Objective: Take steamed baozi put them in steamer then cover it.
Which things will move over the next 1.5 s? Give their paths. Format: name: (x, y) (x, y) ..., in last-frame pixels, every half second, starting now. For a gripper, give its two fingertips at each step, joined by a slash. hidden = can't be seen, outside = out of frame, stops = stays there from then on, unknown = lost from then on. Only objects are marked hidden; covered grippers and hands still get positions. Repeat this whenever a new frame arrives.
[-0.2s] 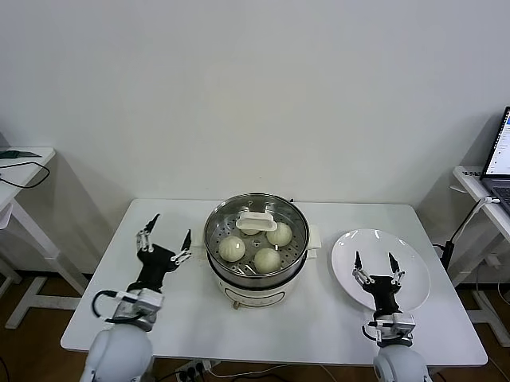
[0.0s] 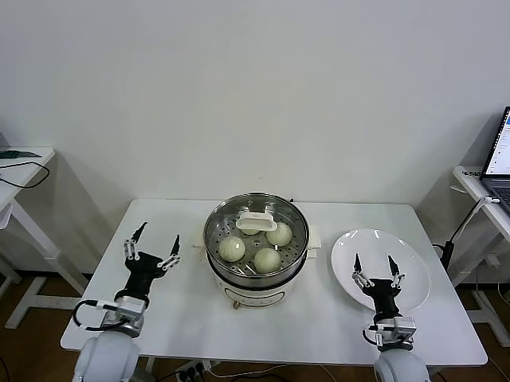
robot's left gripper: (147, 220)/(181, 233) (131, 231)/(167, 240) (127, 235)/(163, 243) (128, 236)/(164, 244)
robot's right gripper: (391, 256)/(359, 254) (387, 260)/(355, 259) (384, 263)/(352, 262) (384, 264)/(352, 263)

